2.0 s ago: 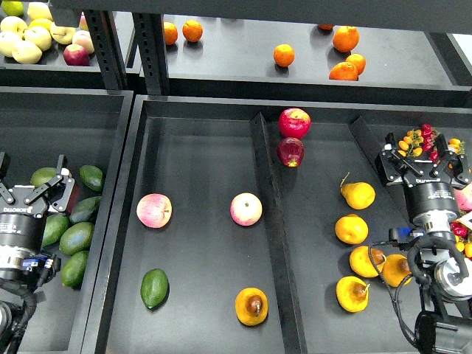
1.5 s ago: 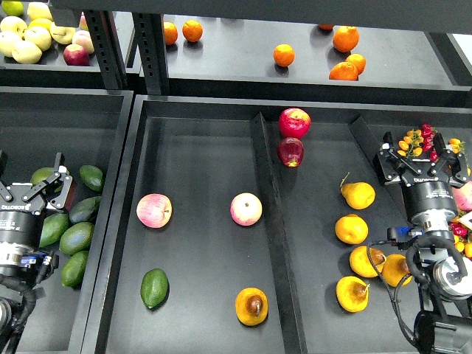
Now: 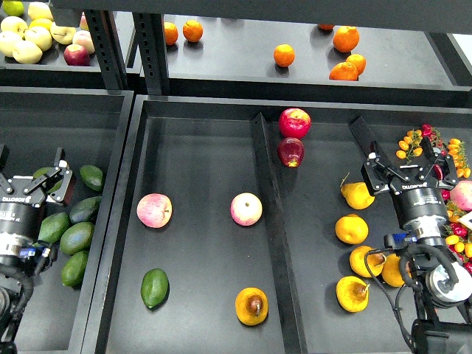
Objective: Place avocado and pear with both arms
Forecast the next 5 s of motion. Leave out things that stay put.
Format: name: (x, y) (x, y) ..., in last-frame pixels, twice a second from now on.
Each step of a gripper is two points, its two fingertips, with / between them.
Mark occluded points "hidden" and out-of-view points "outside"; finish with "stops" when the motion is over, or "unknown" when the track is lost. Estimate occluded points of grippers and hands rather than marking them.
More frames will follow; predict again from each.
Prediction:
green avocado: (154, 288) (154, 288) (154, 288) (154, 288) (154, 288) (154, 288) (154, 288) (154, 289) (157, 289) (165, 289) (165, 289)
robot's left gripper: (10, 156)/(62, 159) (66, 90)/(112, 112) (118, 142)/(140, 182) (123, 190)/(112, 230) (157, 227)/(129, 256) (169, 259)/(135, 279) (171, 264)/(137, 282) (174, 270)/(140, 287) (173, 280)/(139, 296) (174, 284)/(140, 300) (181, 277)/(147, 292)
robot's right gripper: (423, 147)/(377, 149) (423, 146)/(377, 148) (426, 145)/(380, 147) (437, 144)/(390, 144) (454, 142)/(406, 140) (454, 143)/(406, 140) (455, 142)/(407, 140) (455, 141)/(407, 139) (456, 140)/(407, 138) stops

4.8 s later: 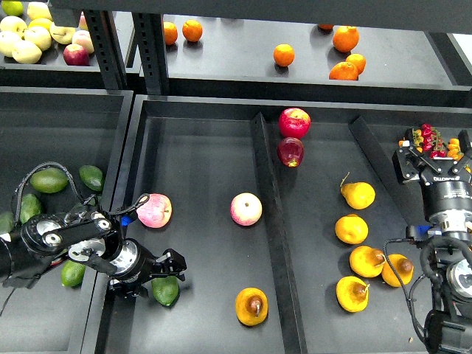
green avocado: (165, 289) (164, 290) (169, 290) (173, 290) (134, 247) (61, 200) (35, 223) (21, 258) (12, 279) (7, 280) (2, 285)
robot's left gripper: (177, 279)/(143, 294) (180, 279)/(147, 292) (177, 286)/(155, 294) (179, 288)/(163, 293) (174, 247)/(158, 253) (73, 194)/(56, 203) (40, 217)/(20, 231) (40, 225)/(10, 245) (45, 216)/(10, 243) (59, 212)/(33, 244) (62, 215)/(42, 250)
robot's right gripper: (460, 141)/(411, 138) (460, 140)/(412, 137) (462, 139)/(413, 136) (463, 138)/(414, 135) (465, 140)/(416, 137) (462, 140)/(413, 137) (462, 140)/(412, 137) (458, 140)/(409, 138) (454, 142)/(405, 141) (445, 128)/(394, 130) (411, 121)/(365, 142)

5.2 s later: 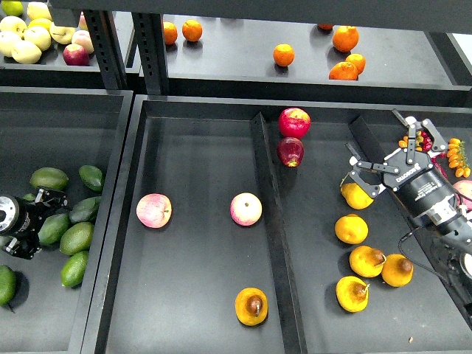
robot's left gripper: (65, 215)/(45, 250) (66, 206)/(46, 238) (141, 136)/(145, 177) (126, 102)/(157, 141) (88, 138)/(128, 169) (62, 144)/(107, 166) (62, 145)/(107, 166) (64, 145)/(109, 167) stops
robot's right gripper: (393, 115)/(352, 145) (312, 158)/(304, 203) (305, 159)/(298, 204) (307, 156)/(299, 201) (298, 164)/(295, 209) (266, 214)/(279, 255) (266, 250)/(289, 283) (254, 267)/(280, 297) (250, 272)/(276, 301) (249, 282)/(272, 309) (257, 300)/(264, 308)

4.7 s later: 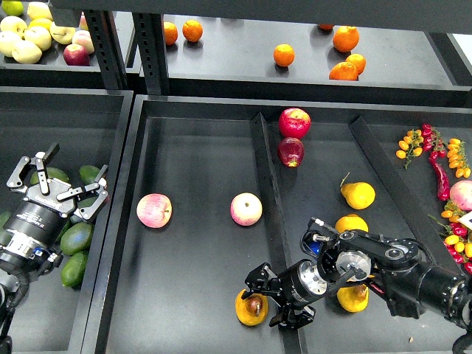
yellow pear with brown top: (251, 306) (252, 305) (254, 288) (286, 264) (321, 269) (320, 290) (320, 305) (319, 310) stops
robot's left gripper: (67, 147)/(111, 170) (67, 147)/(111, 170) (67, 148)/(111, 170) (67, 148)/(111, 170) (67, 148)/(111, 170) (67, 147)/(111, 170) (67, 148)/(111, 170) (72, 146)/(116, 169) (74, 150)/(118, 173) (42, 143)/(91, 158) (63, 146)/(110, 164)
robot's right gripper: (249, 289)/(269, 310) (262, 302)/(263, 303) (259, 277)/(259, 277) (291, 241)/(291, 242) (331, 261)/(332, 261) (331, 285)/(332, 287) (331, 286)/(343, 314) (346, 238)/(355, 279) (367, 173)/(354, 212) (332, 151)/(299, 172) (365, 147)/(327, 156)

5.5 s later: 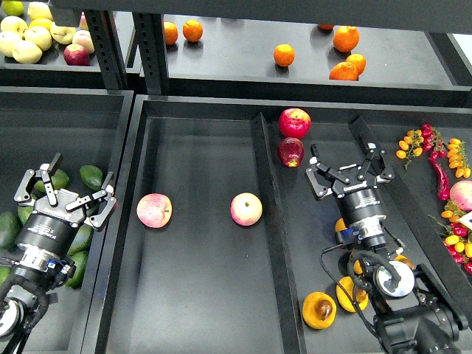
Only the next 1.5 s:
robot's left gripper: (70, 157)/(116, 175) (88, 172)/(132, 192) (88, 165)/(132, 186) unknown
robot's right gripper: (362, 141)/(320, 149) (340, 181)/(300, 197) (344, 172)/(302, 187) unknown

